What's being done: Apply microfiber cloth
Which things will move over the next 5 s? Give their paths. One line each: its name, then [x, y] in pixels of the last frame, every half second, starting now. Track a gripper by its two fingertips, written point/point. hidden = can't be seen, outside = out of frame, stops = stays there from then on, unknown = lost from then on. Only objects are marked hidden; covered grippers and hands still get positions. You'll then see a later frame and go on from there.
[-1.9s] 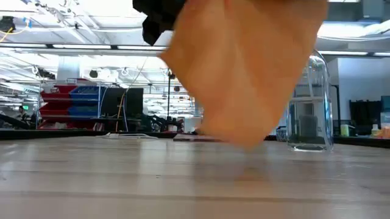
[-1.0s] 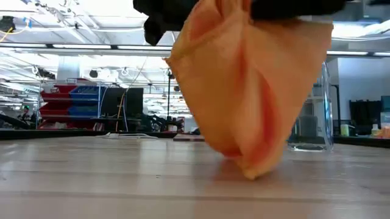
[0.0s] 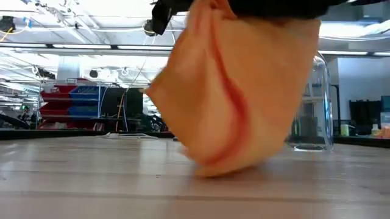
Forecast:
orange microfiber cloth: [236, 86] [251, 99] [267, 101] [283, 103] [299, 105] [301, 103] [292, 98] [252, 104] [205, 113] [158, 122] [165, 130]
pink smartphone: hidden [227, 44] [181, 77] [134, 111] [88, 144] [88, 144] [108, 145] [119, 146] [127, 148] [135, 149] [142, 150]
left gripper: [244, 9]/[235, 15] [239, 13]/[232, 19] [206, 50]/[199, 53] [172, 87]/[167, 87] [139, 123]/[134, 120] [79, 86]/[76, 84] [67, 135]/[68, 132] [80, 145]/[85, 141] [98, 146]/[109, 142] [117, 147]/[133, 142] [120, 148]/[136, 144]
right gripper: [233, 10]/[232, 7] [251, 39]/[251, 35] [275, 42]/[276, 38] [300, 44]/[301, 40] [324, 47]/[325, 43] [329, 46]/[330, 41] [310, 32]/[312, 28] [254, 50]/[257, 46] [190, 75]/[193, 71] [125, 100]/[129, 97] [142, 122]/[145, 120]

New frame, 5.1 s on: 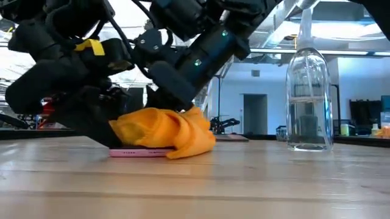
orange microfiber cloth: [166, 132] [172, 132] [201, 132] [231, 131] [207, 123] [194, 121] [169, 126] [164, 132] [174, 132] [219, 130] [240, 104]
pink smartphone: [144, 150] [151, 151] [154, 150] [158, 149] [155, 149] [150, 149] [149, 148] [149, 148] [158, 151] [190, 160] [190, 158]
left gripper: [121, 148]/[136, 144] [122, 148]/[140, 145] [121, 149]/[140, 146] [119, 149]/[140, 146] [118, 145]/[139, 142] [114, 123]/[134, 121] [112, 139]/[127, 136] [114, 144]/[127, 141] [113, 144]/[126, 141] [108, 147]/[116, 139] [110, 144]/[120, 137]
right gripper: [145, 127]/[149, 124] [151, 127]/[155, 124] [172, 128]/[176, 126] [194, 130]/[197, 128] [170, 107]/[174, 105] [158, 104]/[162, 101] [133, 114]/[137, 113] [129, 129]/[133, 127] [140, 131]/[144, 129] [176, 122]/[179, 118] [208, 39]/[207, 35]

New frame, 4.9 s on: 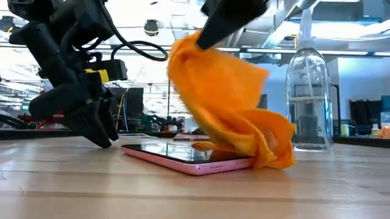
orange microfiber cloth: [230, 105] [279, 100] [262, 124] [242, 129] [213, 129] [221, 136] [238, 146] [253, 153] [263, 153] [287, 148] [364, 130]
pink smartphone: [190, 158] [190, 158] [190, 158] [192, 158] [189, 157] [190, 157] [192, 157] [194, 157] [192, 156] [190, 154] [183, 152]
left gripper: [108, 147]/[116, 139] [117, 132]/[132, 129] [131, 129]/[160, 125] [145, 143]/[173, 137] [145, 147]/[173, 140] [145, 147]/[172, 141] [145, 146]/[172, 141] [146, 145]/[172, 141] [148, 145]/[172, 141] [150, 142]/[171, 139] [148, 128]/[166, 127]
right gripper: [200, 48]/[199, 44] [239, 5]/[238, 1] [223, 72]/[221, 68] [185, 100]/[184, 96] [179, 118]/[181, 115] [190, 128]/[191, 125] [204, 135]/[203, 132] [215, 141]/[213, 138] [218, 142]/[216, 139] [244, 137]/[241, 133] [361, 106]/[358, 102]

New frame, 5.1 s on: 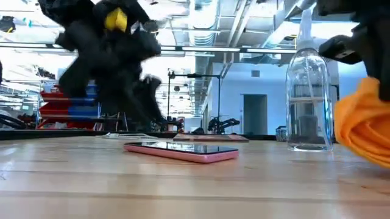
orange microfiber cloth: [379, 127] [372, 126] [375, 132] [371, 136] [361, 137] [356, 142] stops
pink smartphone: [182, 151] [182, 151] [182, 151] [189, 151] [202, 151] stops
clear spray bottle: [309, 86] [309, 86] [309, 86] [309, 86] [309, 86] [309, 86] [305, 87] [291, 92] [290, 92] stops
left gripper: [148, 125]/[165, 125] [133, 83]/[141, 83] [125, 124]/[131, 121] [132, 123]/[120, 122] [138, 72]/[97, 77] [114, 64]/[75, 79] [111, 64]/[75, 80] [111, 57]/[79, 74] [104, 50]/[81, 78] [104, 50]/[82, 78] [102, 47]/[82, 77]
right gripper: [384, 100]/[381, 96] [372, 89]/[371, 84] [382, 95]/[381, 91] [387, 89]/[372, 85] [389, 68]/[349, 66] [378, 30]/[335, 49] [344, 23]/[314, 56] [317, 46]/[293, 71] [318, 46]/[293, 72] [318, 57]/[295, 82] [319, 67]/[297, 91]

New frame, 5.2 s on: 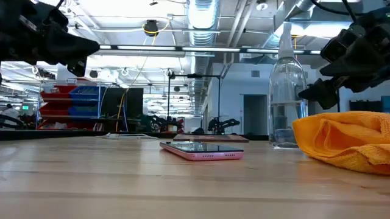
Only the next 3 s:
left gripper: [100, 46]/[81, 76] [95, 42]/[80, 75] [91, 40]/[80, 74] stops

